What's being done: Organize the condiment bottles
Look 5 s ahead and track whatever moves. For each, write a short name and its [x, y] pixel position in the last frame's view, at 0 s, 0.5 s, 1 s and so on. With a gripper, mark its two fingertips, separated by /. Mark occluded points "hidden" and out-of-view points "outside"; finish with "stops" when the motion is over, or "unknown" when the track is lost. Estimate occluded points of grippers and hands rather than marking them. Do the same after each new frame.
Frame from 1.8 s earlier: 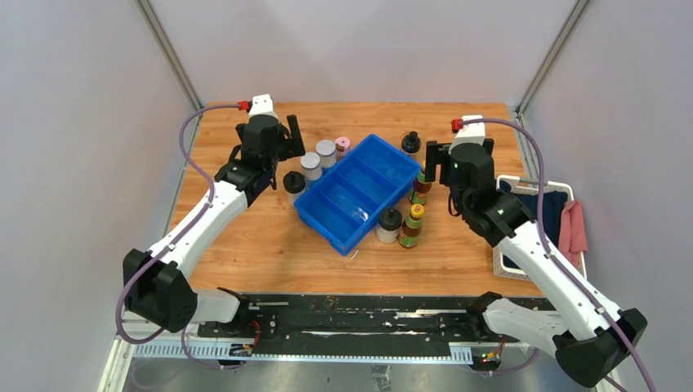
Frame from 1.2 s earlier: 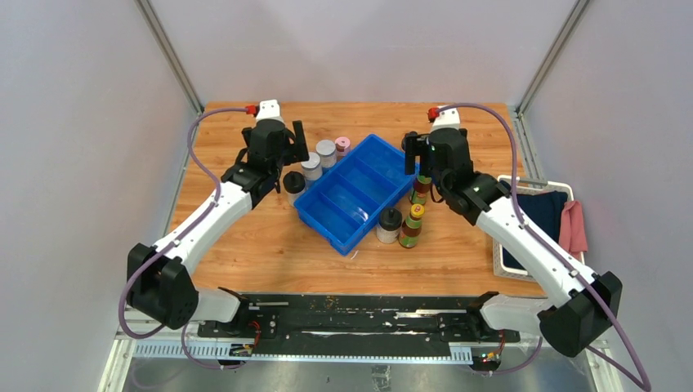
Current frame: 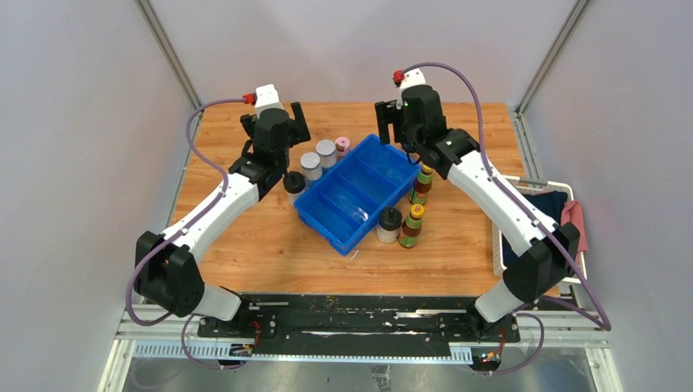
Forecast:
silver-lidded jar with blue label: [327, 157] [327, 157] [327, 157] [327, 157] [327, 157] [327, 157] [327, 157] [327, 157] [328, 157] [330, 153] [329, 138]
robot's left gripper: [266, 130]/[299, 121] [263, 118]/[297, 110] [261, 106]/[293, 98] [265, 108]/[297, 100] [267, 110]/[297, 102] [268, 111]/[298, 102] [268, 110]/[298, 101] [269, 111]/[299, 102] [269, 114]/[299, 106] [265, 115]/[294, 105] [261, 113]/[290, 103]
robot's right gripper: [383, 127]/[414, 120] [348, 135]/[373, 123] [332, 141]/[354, 129] [326, 158]/[345, 145] [323, 160]/[340, 147] [320, 158]/[337, 145] [318, 159]/[334, 146] [320, 157]/[331, 147] [319, 157]/[331, 147] [322, 150]/[334, 139] [322, 137]/[335, 125]

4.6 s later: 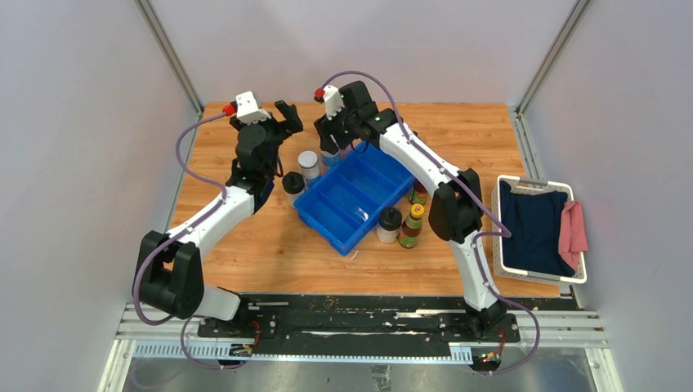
silver-lidded jar with blue label: [330, 152] [329, 133] [345, 118] [372, 141] [379, 138] [375, 143] [372, 145] stops
robot's right gripper: [322, 148]/[334, 137] [322, 128]/[336, 115] [338, 111]/[354, 98] [364, 131]/[381, 121] [372, 124]/[389, 117] [369, 131]/[385, 124] [365, 132]/[381, 125] [364, 139]/[379, 132] stops

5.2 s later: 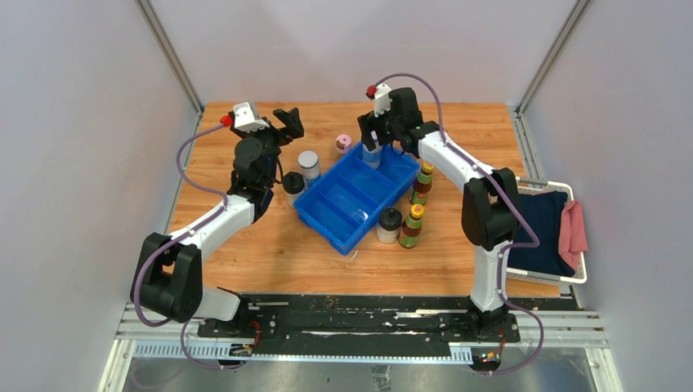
robot's right gripper: [363, 140]/[382, 129] [361, 113]/[382, 99] [347, 117]/[364, 102] [332, 136]/[347, 119] [332, 146]/[346, 130] [333, 147]/[346, 132] [332, 148]/[346, 133] [333, 147]/[347, 132] [334, 150]/[348, 135] [337, 148]/[347, 137] [339, 145]/[347, 136]

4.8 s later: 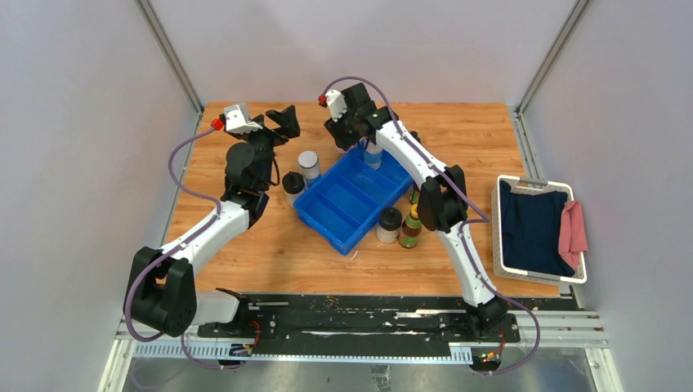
pink-lidded spice jar: [343, 148] [343, 148] [344, 141] [343, 129] [340, 131] [334, 150] [327, 174] [320, 187] [315, 195] [312, 199] [313, 202]
robot's left gripper: [263, 114]/[291, 105] [263, 114]/[292, 105] [262, 113]/[291, 104] [257, 112]/[286, 103] [254, 115]/[283, 104] [242, 116]/[271, 103] [233, 106]/[263, 93] [226, 87]/[259, 79] [230, 81]/[265, 77] stops
robot's right gripper: [339, 145]/[347, 137] [339, 144]/[347, 136] [338, 139]/[346, 131] [337, 122]/[345, 113] [334, 119]/[343, 109] [329, 142]/[338, 130] [326, 170]/[333, 158] [315, 182]/[322, 169] [308, 191]/[315, 178] stops

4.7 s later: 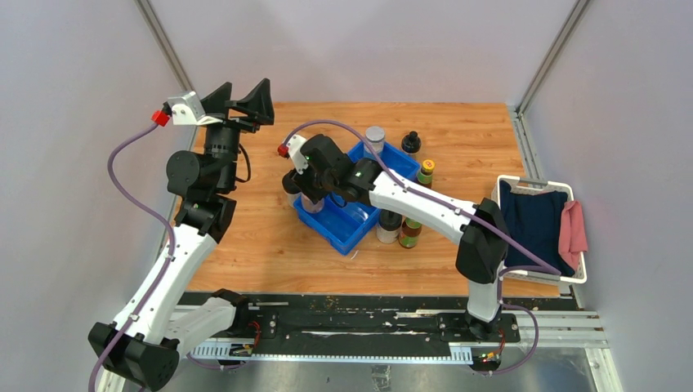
pink-lidded spice jar: [312, 199] [314, 204] [317, 210] stops
robot's left gripper: [231, 81]/[266, 78] [232, 81]/[267, 78] [238, 82]/[273, 79] [240, 82]/[275, 79] [242, 82]/[277, 80] [246, 83]/[281, 80] [251, 83]/[285, 81] [253, 83]/[288, 81] [253, 83]/[287, 81] [251, 79]/[286, 77] [249, 78]/[284, 76]
robot's right gripper: [304, 191]/[313, 180] [304, 197]/[312, 185] [308, 206]/[315, 194] [306, 209]/[313, 198] [305, 211]/[311, 199] [304, 208]/[310, 197] [309, 207]/[315, 196] [309, 208]/[318, 194] [310, 210]/[320, 194] [309, 205]/[320, 187] [308, 199]/[319, 181]

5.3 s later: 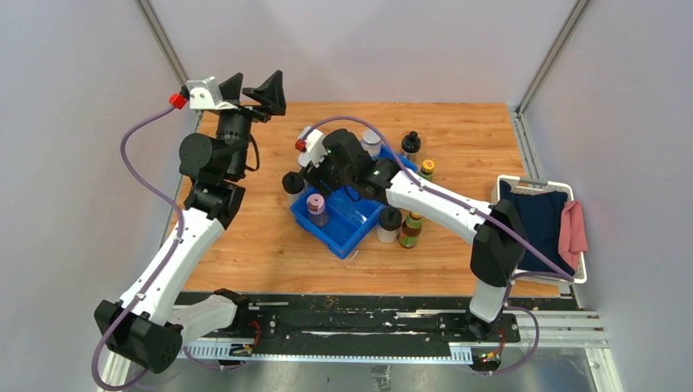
robot's left gripper: [243, 72]/[280, 70] [237, 46]/[276, 42] [240, 77]/[272, 72] [245, 113]/[275, 109] [247, 120]/[276, 118] [250, 123]/[278, 124] stops
robot's right gripper: [314, 183]/[329, 164] [336, 158]/[353, 140] [341, 151]/[358, 133] [328, 159]/[343, 140] [313, 167]/[325, 147] [308, 169]/[319, 149] [308, 173]/[318, 153] [306, 174]/[316, 155] [304, 171]/[313, 151] [301, 171]/[310, 152] [301, 170]/[308, 156]

